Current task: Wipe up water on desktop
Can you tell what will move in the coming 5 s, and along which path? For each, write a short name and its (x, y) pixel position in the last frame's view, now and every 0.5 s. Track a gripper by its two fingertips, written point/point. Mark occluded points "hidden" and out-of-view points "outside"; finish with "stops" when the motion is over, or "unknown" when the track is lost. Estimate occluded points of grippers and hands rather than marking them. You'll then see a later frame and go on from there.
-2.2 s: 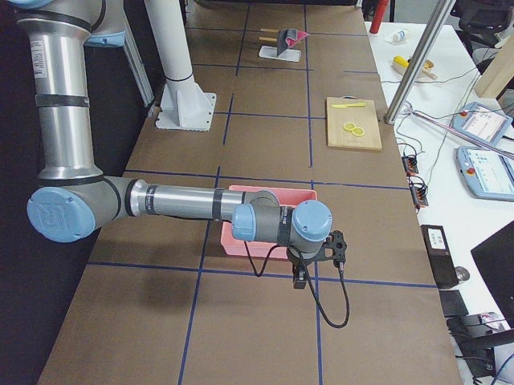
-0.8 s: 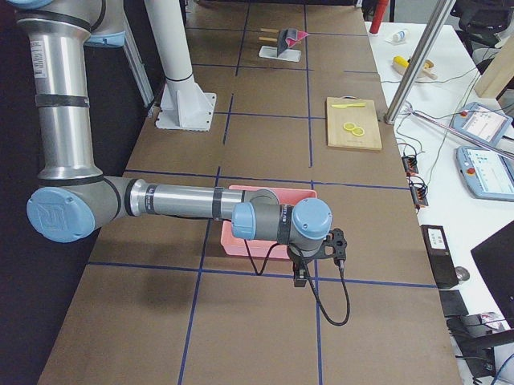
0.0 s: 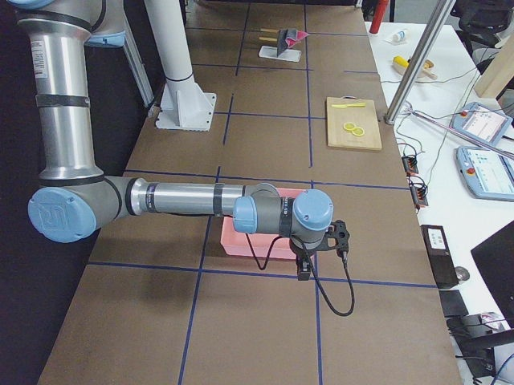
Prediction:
pink and grey cloth: (289, 40) (289, 40) (289, 40) (289, 40) (289, 40) (289, 40) (289, 40) (289, 39) (293, 33) (301, 26) (306, 31)
robot's left gripper: outside/(289, 2) (290, 14)/(289, 17) (292, 25)/(291, 29) (293, 29)/(293, 32) (293, 30)/(293, 33) (293, 31)/(293, 34) (291, 33)/(291, 34) (289, 33)/(289, 33) (292, 26)/(292, 26) (303, 16)/(303, 16) (308, 19)/(309, 19)
robot's right gripper: (298, 243)/(300, 272) (300, 238)/(303, 267) (301, 235)/(304, 264) (301, 235)/(304, 264) (301, 235)/(305, 264) (302, 235)/(305, 264) (302, 235)/(305, 264) (302, 235)/(305, 264) (301, 234)/(305, 263) (303, 217)/(305, 244) (315, 164)/(318, 188)

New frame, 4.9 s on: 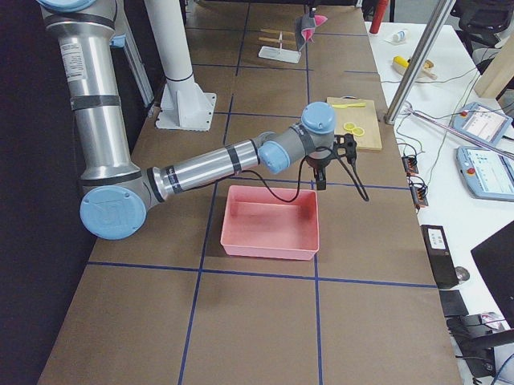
pink and grey cloth: (308, 28) (302, 40) (296, 53) (290, 65) (281, 74) (278, 78) (277, 79) (276, 80) (277, 80) (277, 80) (274, 91)
robot's left gripper: (308, 17)/(308, 17) (309, 30)/(310, 30) (306, 43)/(306, 43) (296, 53)/(296, 54) (282, 63)/(282, 63) (275, 67)/(275, 67) (275, 67)/(275, 67) (275, 66)/(275, 66) (274, 66)/(275, 66) (273, 62)/(279, 64) (284, 54)/(291, 54)
robot's right gripper: (313, 177)/(316, 202) (311, 122)/(315, 142) (289, 81)/(296, 98) (271, 66)/(280, 81) (266, 62)/(276, 76) (265, 62)/(276, 76) (266, 63)/(275, 77) (270, 71)/(272, 73) stops

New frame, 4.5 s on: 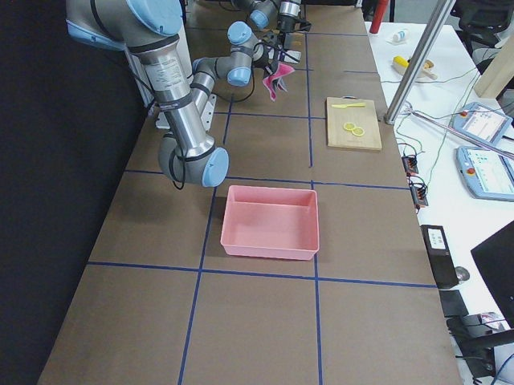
pink and grey cloth: (277, 79) (274, 90) (271, 100) (267, 112) (261, 125) (259, 138) (269, 152) (278, 160) (287, 167) (269, 152) (256, 140)
robot's left gripper: (273, 63)/(278, 64) (283, 55)/(290, 55) (297, 39)/(305, 39) (308, 24)/(313, 25) (310, 16)/(312, 19) (305, 4)/(305, 9) (302, 2)/(301, 7) outside/(299, 4) outside/(296, 5) outside/(294, 2) outside
robot's right gripper: (271, 71)/(272, 73) (269, 74)/(270, 75) (266, 87)/(267, 88) (263, 99)/(264, 100) (258, 116)/(258, 118) (255, 130)/(256, 132) (271, 146)/(272, 147) (293, 162)/(293, 164) (289, 161)/(289, 163) (272, 142)/(272, 144) (251, 131)/(251, 132)

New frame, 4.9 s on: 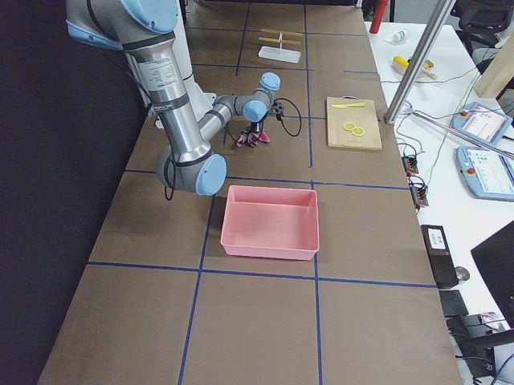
pink and grey cloth: (253, 139) (264, 143) (276, 147) (286, 149) (296, 152) (305, 154) (301, 172) (290, 197) (285, 214) (284, 224) (284, 224)
robot's left gripper: outside outside outside/(295, 0) outside outside/(293, 1) outside outside stops
robot's right gripper: (254, 133)/(254, 134) (255, 130)/(255, 131) (271, 136)/(271, 137) (287, 144)/(287, 145) (299, 142)/(299, 144) (305, 138)/(305, 139) (303, 163)/(303, 164) (288, 188)/(289, 190) (285, 183)/(289, 194) (284, 182)/(290, 205) (292, 220)/(296, 248)

